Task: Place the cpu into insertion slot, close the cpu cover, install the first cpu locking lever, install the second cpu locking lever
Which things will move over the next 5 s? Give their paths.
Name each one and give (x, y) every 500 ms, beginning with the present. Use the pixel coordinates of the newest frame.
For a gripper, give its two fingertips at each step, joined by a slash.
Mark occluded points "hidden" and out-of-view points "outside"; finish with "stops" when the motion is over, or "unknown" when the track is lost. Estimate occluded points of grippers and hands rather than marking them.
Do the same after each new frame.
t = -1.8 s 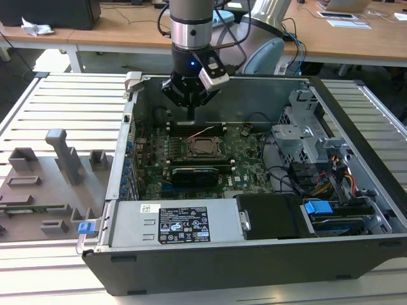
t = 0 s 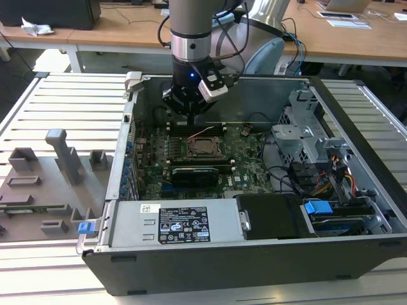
gripper: (191, 127)/(191, 127) (191, 129)/(190, 129) (191, 130)/(190, 130) (192, 131)/(191, 131) (196, 133)/(196, 133) (199, 133)/(199, 133) (202, 134)/(201, 134) (205, 134)/(205, 134) (206, 135)/(206, 135) (207, 136)/(207, 136) (208, 138)/(208, 138)

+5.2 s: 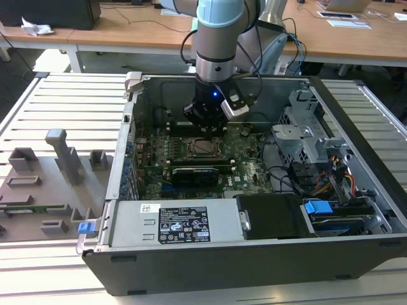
gripper: (208, 138)/(208, 138) (210, 138)/(210, 138) (210, 136)/(210, 136) (211, 137)/(210, 137) (212, 145)/(211, 145) (212, 149)/(212, 149) (213, 148)/(213, 148) (213, 145)/(213, 145) (214, 141)/(214, 141) (215, 134)/(215, 134) (216, 132)/(215, 132)

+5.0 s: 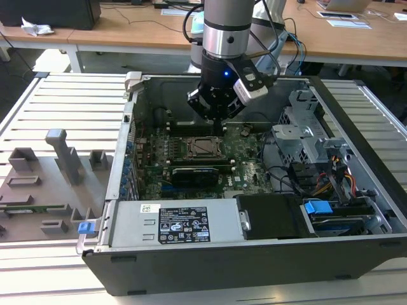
gripper: (216, 132)/(215, 132) (216, 132)/(215, 132) (216, 132)/(215, 132) (216, 134)/(216, 134) (216, 136)/(216, 136) (217, 140)/(217, 140) (217, 141)/(217, 141) (216, 139)/(216, 139) (213, 146)/(213, 146) (212, 148)/(212, 148) (212, 151)/(211, 151)

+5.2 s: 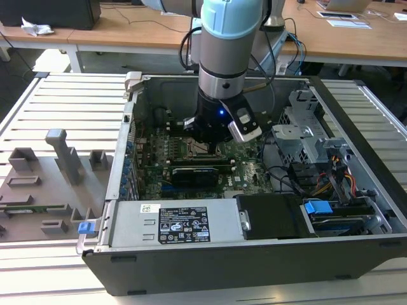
gripper: (211, 152)/(211, 152) (202, 157)/(202, 157) (197, 160)/(196, 160) (191, 160)/(191, 160) (185, 158)/(185, 158) (184, 156)/(184, 156) (184, 152)/(184, 152) (185, 151)/(184, 151) (187, 151)/(187, 151) (195, 152)/(195, 152) (203, 152)/(203, 152)

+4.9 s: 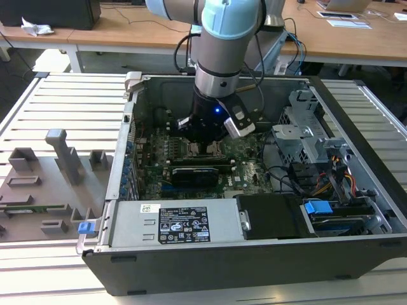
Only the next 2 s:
gripper: (202, 152)/(202, 152) (208, 152)/(207, 152) (212, 152)/(212, 152) (213, 152)/(213, 152) (214, 143)/(214, 143)

